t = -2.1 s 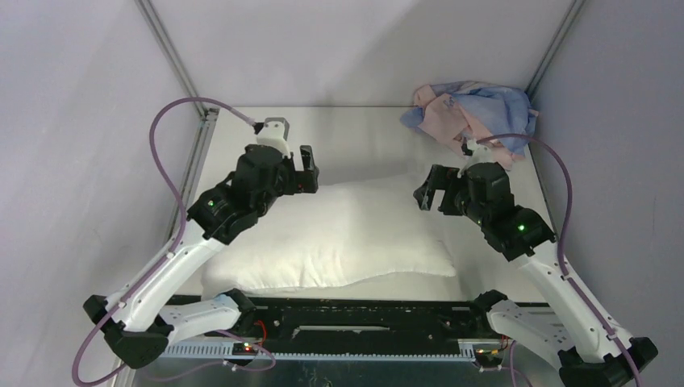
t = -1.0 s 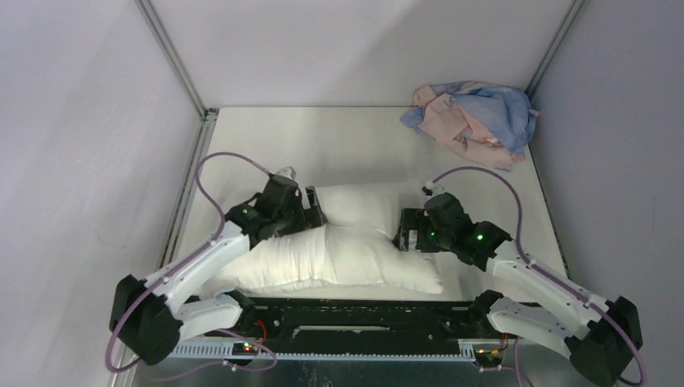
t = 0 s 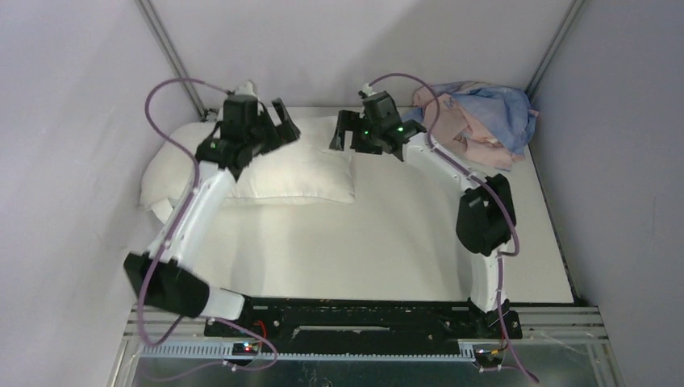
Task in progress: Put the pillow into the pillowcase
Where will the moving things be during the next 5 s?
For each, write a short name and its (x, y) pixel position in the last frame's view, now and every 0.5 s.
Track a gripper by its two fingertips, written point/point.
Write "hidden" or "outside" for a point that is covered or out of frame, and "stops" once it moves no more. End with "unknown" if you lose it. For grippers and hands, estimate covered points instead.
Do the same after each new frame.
white pillow: (251, 163) (251, 157) (249, 136) (254, 138) stops
pink and blue pillowcase: (474, 121) (474, 121) (474, 121) (474, 121) (468, 127) (434, 164) (399, 205) (404, 180) (401, 176) (353, 162) (336, 169)
robot's left gripper: (269, 143)/(296, 131) (270, 194)/(292, 177) (272, 149)/(295, 135) (257, 126)/(285, 114) (267, 153)/(295, 144) (274, 163)/(303, 156) (301, 177)/(329, 173) (338, 205)/(364, 205) (323, 192)/(323, 192) (231, 36)/(231, 36) outside
robot's right gripper: (333, 146)/(359, 148) (418, 118)/(445, 127) (426, 128)/(450, 138) (438, 130)/(442, 132) (438, 144)/(438, 144) (364, 130)/(364, 130) (411, 115)/(411, 115) (450, 85)/(450, 85) (481, 77)/(481, 77) (509, 129)/(509, 129) (397, 235)/(397, 235)

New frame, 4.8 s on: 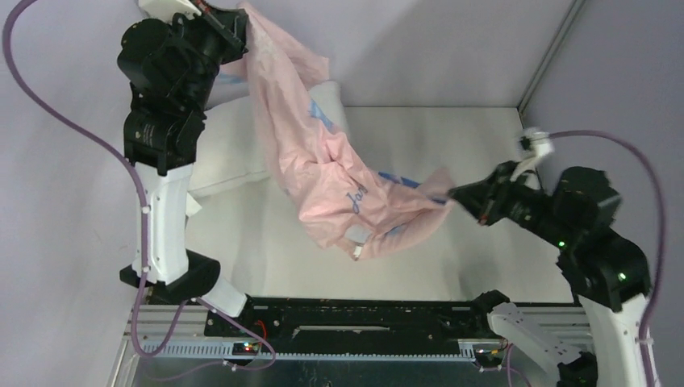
pink and blue pillowcase: (332, 168) (344, 171) (361, 218) (361, 219) (361, 219) (361, 219) (361, 212) (371, 198) (396, 170) (392, 140) (436, 186)
robot's left gripper: (244, 10)/(244, 10) (373, 31)/(373, 31) (400, 117)/(419, 111) (370, 198)/(395, 207) (396, 247)/(418, 268) (394, 253)/(407, 264) (351, 224)/(351, 224) (305, 187)/(305, 187) (257, 135)/(257, 135) (263, 31)/(263, 31) (279, 141)/(279, 141)
robot's right gripper: (451, 186)/(451, 186) (351, 239)/(351, 239) (389, 186)/(416, 177) (437, 165)/(463, 173) (437, 176)/(462, 185) (444, 189)/(463, 198) (438, 193)/(455, 200) (461, 181)/(461, 181) (546, 90)/(546, 90) (560, 52)/(560, 52) (578, 130)/(578, 130)

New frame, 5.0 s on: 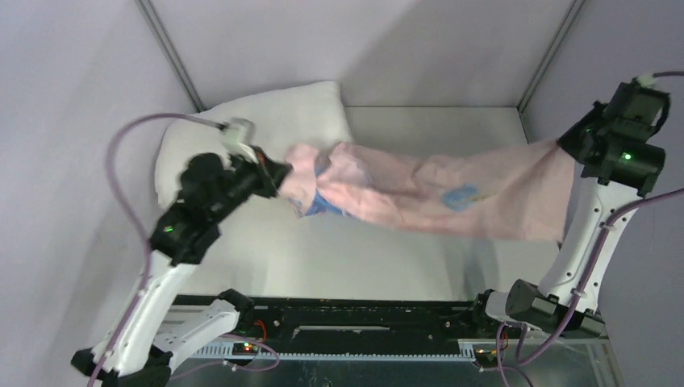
pink and blue pillowcase: (440, 190) (425, 221) (425, 221) (425, 222) (432, 222) (432, 225) (432, 226) (432, 226) (443, 226) stops
robot's left gripper: (293, 165)/(293, 165) (321, 227)/(341, 230) (323, 226)/(340, 228) (335, 240)/(335, 240) (384, 255)/(384, 255) (357, 220)/(376, 224) (306, 196)/(323, 191) (325, 185)/(325, 185) (366, 181)/(370, 181) (336, 204)/(352, 203) (335, 200)/(343, 198)
robot's right gripper: (566, 142)/(566, 142) (473, 154)/(502, 168) (393, 228)/(420, 229) (422, 248)/(422, 248) (468, 234)/(469, 235) (415, 216)/(440, 220) (359, 219)/(380, 214) (372, 228)/(372, 228) (389, 240)/(389, 240) (398, 248)/(398, 248) (399, 249)/(399, 249)

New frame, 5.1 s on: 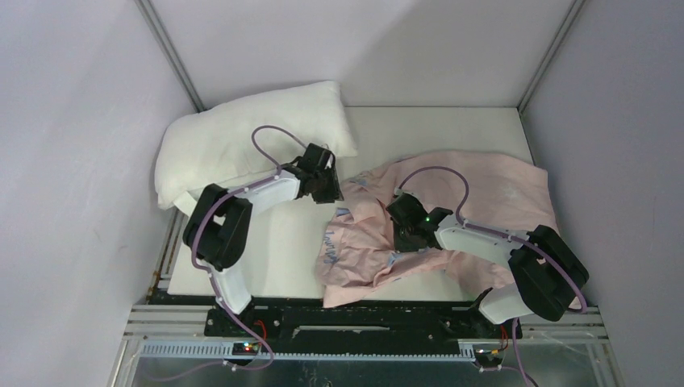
pink and blue pillowcase: (445, 227) (445, 227) (445, 227) (441, 226) (441, 226) (440, 226) (430, 226) (411, 228) stops
robot's left gripper: (336, 200)/(343, 198) (340, 196)/(352, 193) (351, 197)/(351, 197) (355, 147)/(363, 147) (320, 198)/(340, 197) (339, 195)/(355, 193) (306, 192)/(306, 192) (304, 194)/(323, 191) (337, 227)/(338, 227) (329, 233)/(329, 233) (330, 235)/(330, 235)
robot's right gripper: (399, 248)/(399, 248) (398, 248)/(398, 248) (397, 248)/(397, 248) (388, 250)/(388, 250) (386, 247)/(391, 246) (385, 232)/(391, 231) (391, 227)/(401, 227) (374, 219)/(387, 217) (357, 217)/(370, 215) (342, 231)/(358, 226) (371, 219)/(371, 219)

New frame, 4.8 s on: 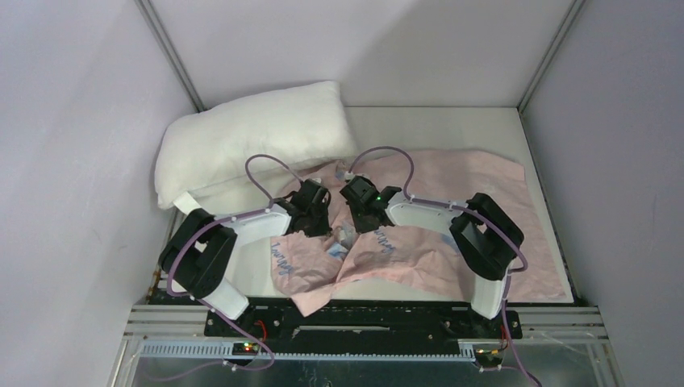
robot's left gripper: (329, 232)/(329, 232) (341, 231)/(341, 231) (327, 239)/(327, 239) (329, 235)/(329, 235) (332, 238)/(332, 238) (351, 245)/(351, 245) (345, 240)/(350, 240) (311, 166)/(338, 161) (311, 111)/(339, 111) (319, 122)/(319, 122) (305, 122)/(305, 122)
robot's right gripper: (361, 229)/(363, 228) (395, 221)/(395, 221) (367, 230)/(380, 226) (351, 231)/(365, 223) (383, 221)/(383, 221) (408, 258)/(413, 257) (371, 227)/(387, 221) (369, 235)/(378, 231) (378, 227)/(378, 226) (368, 232)/(384, 225) (378, 232)/(380, 231)

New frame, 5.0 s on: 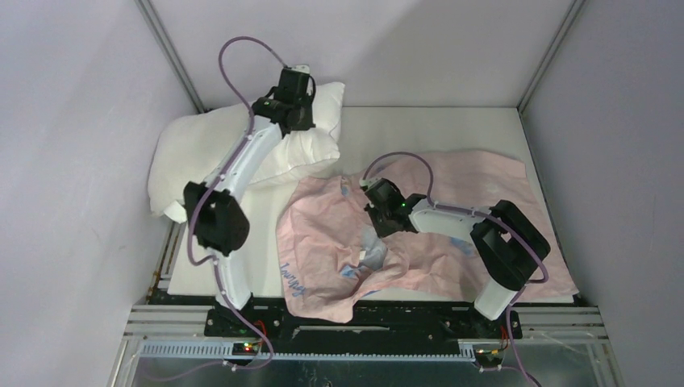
white pillow: (244, 148) (251, 167) (253, 194) (256, 204) (263, 210) (260, 194) (265, 193) (271, 193) (277, 192) stops
pink and blue pillowcase: (416, 232) (416, 232) (416, 232) (417, 232) (421, 232) (421, 232) (424, 229) (427, 226) (431, 224) stops
robot's left gripper: (304, 123)/(304, 123) (283, 158)/(283, 158) (281, 206)/(281, 206) (289, 225)/(289, 225) (300, 234)/(300, 234) (311, 202)/(311, 202) (346, 200)/(346, 200) (350, 193)/(350, 193) stops
robot's right gripper: (379, 231)/(380, 230) (378, 208)/(378, 208) (378, 208)/(378, 208) (384, 201)/(384, 201) (387, 185)/(387, 185) (370, 192)/(370, 192) (376, 190)/(376, 190) (384, 220)/(393, 218) (378, 218)/(387, 218) (375, 219)/(384, 220) (383, 220)/(383, 220)

